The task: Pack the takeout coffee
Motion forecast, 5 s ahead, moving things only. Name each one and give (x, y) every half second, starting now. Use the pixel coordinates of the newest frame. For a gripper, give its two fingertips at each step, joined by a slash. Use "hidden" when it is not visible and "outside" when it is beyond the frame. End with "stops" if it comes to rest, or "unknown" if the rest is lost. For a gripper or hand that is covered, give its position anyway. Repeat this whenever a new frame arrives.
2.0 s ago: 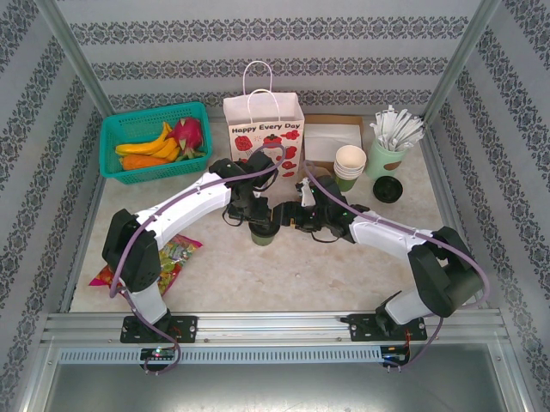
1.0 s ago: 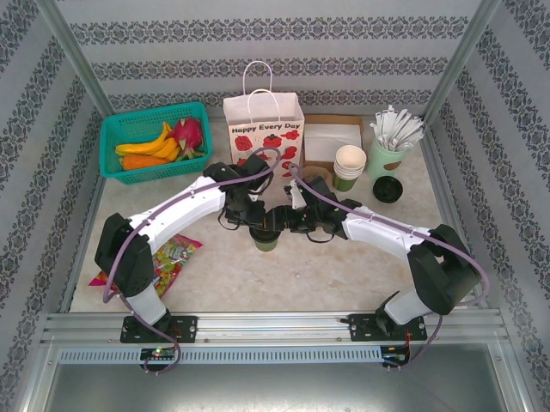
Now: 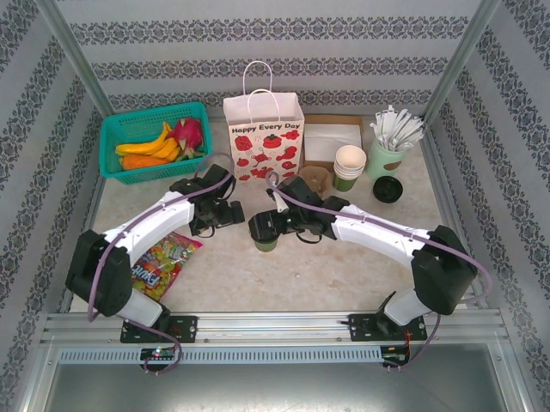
green lidded coffee cup: (265, 233) (265, 234) (266, 234) (266, 234) (265, 233) (293, 239) (354, 215) (369, 197) (380, 185) (379, 180) (379, 178)
black plastic lid: (388, 189) (388, 189) (388, 189) (388, 189) (388, 189) (388, 189) hidden hidden hidden (400, 185) (401, 185)
robot's left gripper: (206, 227)/(236, 219) (210, 230)/(239, 221) (211, 231)/(240, 222) (212, 231)/(241, 222) (212, 231)/(241, 222) (206, 226)/(235, 215) (199, 222)/(228, 209) (195, 219)/(223, 205) (196, 220)/(224, 206) (200, 219)/(228, 206) (202, 218)/(230, 205)
robot's right gripper: (254, 228)/(280, 222) (251, 229)/(278, 221) (253, 226)/(280, 219) (254, 232)/(280, 224) (253, 230)/(275, 224) (284, 235)/(306, 231) (345, 203)/(367, 211) (363, 183)/(383, 194) (376, 171)/(394, 184) (374, 164)/(392, 178) (372, 164)/(394, 181)

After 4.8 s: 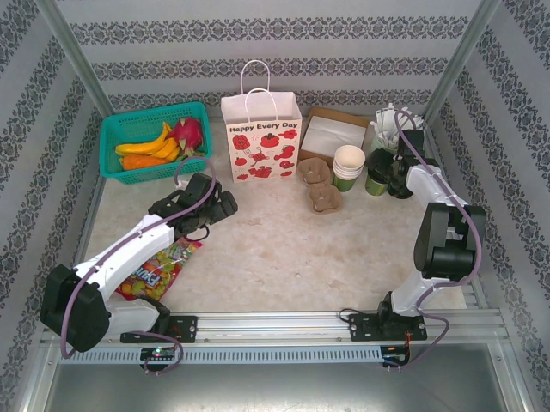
printed paper bag: (262, 136) (262, 136) (262, 136) (262, 136) (262, 136) (255, 146) (246, 176) (243, 198) (248, 203) (255, 205) (254, 205)
brown pulp cup carrier: (320, 185) (320, 185) (320, 185) (320, 185) (320, 185) (320, 185) (320, 185) (320, 185) (320, 185) (325, 199) (334, 216)
robot's left gripper: (201, 218)/(229, 205) (204, 210)/(233, 198) (199, 159)/(229, 146) (208, 119)/(230, 114) (218, 117)/(223, 116) (220, 122)/(221, 122) (201, 164)/(202, 164) (215, 189)/(216, 189) (211, 203)/(216, 201) (191, 196)/(221, 192) (170, 180)/(206, 174)
robot's right gripper: (372, 164)/(393, 180) (376, 160)/(400, 178) (356, 174)/(381, 191) (321, 191)/(348, 200) (309, 199)/(337, 205) (312, 197)/(342, 203) (306, 196)/(335, 203) (299, 191)/(326, 201) (296, 191)/(322, 202) (294, 201)/(320, 209) (332, 223)/(360, 234)

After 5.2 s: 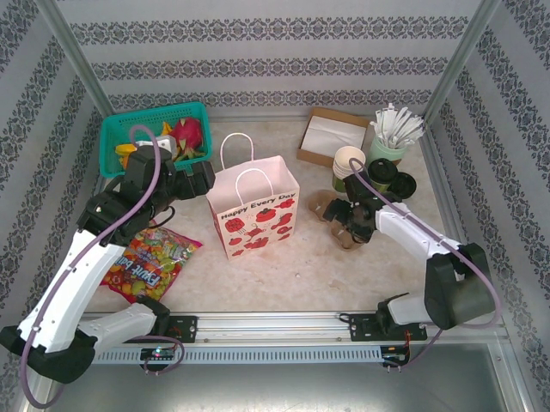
brown pulp cup carrier: (338, 220) (338, 220) (344, 222) (332, 248) (327, 255) (324, 258) (324, 257) (324, 255) (329, 213) (320, 183) (292, 169)
robot's left gripper: (171, 176)/(207, 170) (165, 172)/(201, 163) (169, 172)/(204, 164) (171, 171)/(206, 164) (172, 171)/(207, 164) (172, 171)/(207, 164) (181, 161)/(215, 158) (190, 157)/(223, 160) (202, 155)/(230, 162) (218, 148)/(227, 152) (226, 149)/(227, 149)
robot's right gripper: (330, 218)/(355, 233) (332, 216)/(344, 226) (340, 223)/(342, 224) (336, 248)/(337, 248) (318, 259)/(325, 256) (316, 254)/(335, 254) (315, 255)/(328, 254) (321, 250)/(328, 250) (344, 217)/(348, 218) (331, 164)/(334, 164) (277, 130)/(279, 131)

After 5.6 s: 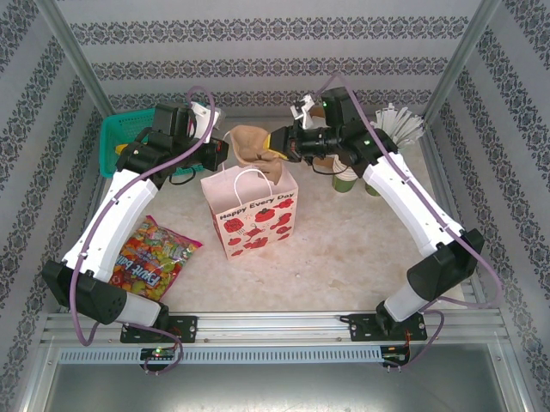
printed paper bag: (253, 205) (258, 207) (264, 209) (268, 210) (268, 211) (267, 209) (268, 210) (269, 210) (270, 211) (271, 213) (272, 220)
brown pulp cup carrier: (258, 154) (264, 172) (270, 190) (275, 205) (275, 210) (273, 215) (273, 216) (273, 217) (274, 218) (274, 219) hidden
robot's left gripper: (227, 149)/(228, 149) (234, 149)/(235, 149) (241, 152)/(241, 152) (244, 154)/(245, 154) (244, 153)/(244, 153) (241, 148)/(242, 148) (243, 149)/(245, 149) (222, 170)/(241, 179) (248, 200)/(263, 216) (270, 215)/(271, 216) (281, 246)/(281, 247)
robot's right gripper: (265, 147)/(266, 149) (275, 171)/(277, 172) (282, 189)/(287, 190) (277, 200)/(282, 200) (276, 201)/(280, 200) (273, 207)/(277, 206) (272, 213)/(276, 212) (272, 212)/(276, 211) (272, 212)/(276, 211) (272, 210)/(277, 210) (273, 217)/(278, 217)

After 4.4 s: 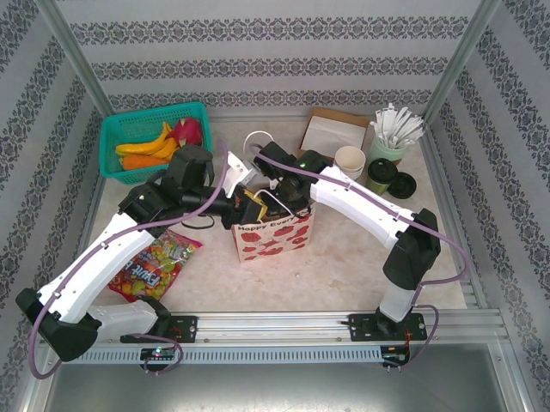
robot's left gripper: (265, 207)/(267, 211) (278, 244)/(278, 245) (274, 236)/(274, 251) (225, 167)/(248, 187) (230, 156)/(243, 160) (246, 147)/(246, 147) (245, 151)/(246, 151) stops
robot's right gripper: (272, 211)/(276, 210) (273, 216)/(277, 215) (275, 218)/(279, 218) (273, 218)/(277, 217) (271, 217)/(276, 216) (272, 221)/(277, 220) (273, 222)/(278, 221) (271, 227)/(279, 225) (267, 233)/(286, 229) (266, 225)/(289, 220) (281, 232)/(281, 231)

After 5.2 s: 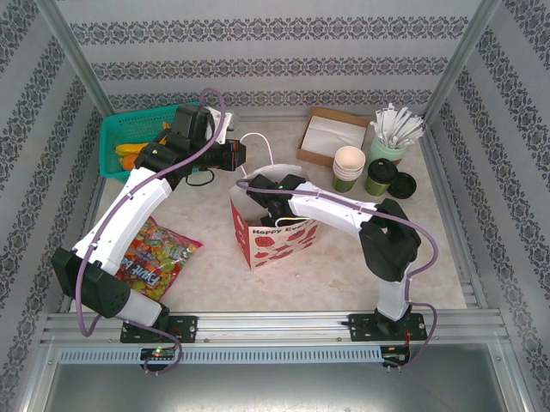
robot's right gripper: (282, 236)/(282, 236) (287, 239)/(287, 238) (284, 234)/(284, 234) (281, 234)/(281, 234) (275, 231)/(280, 229) (266, 217)/(280, 212) (263, 199)/(283, 194) (278, 173)/(310, 168) (292, 171)/(314, 157) (287, 177)/(292, 154) (284, 176)/(284, 165)

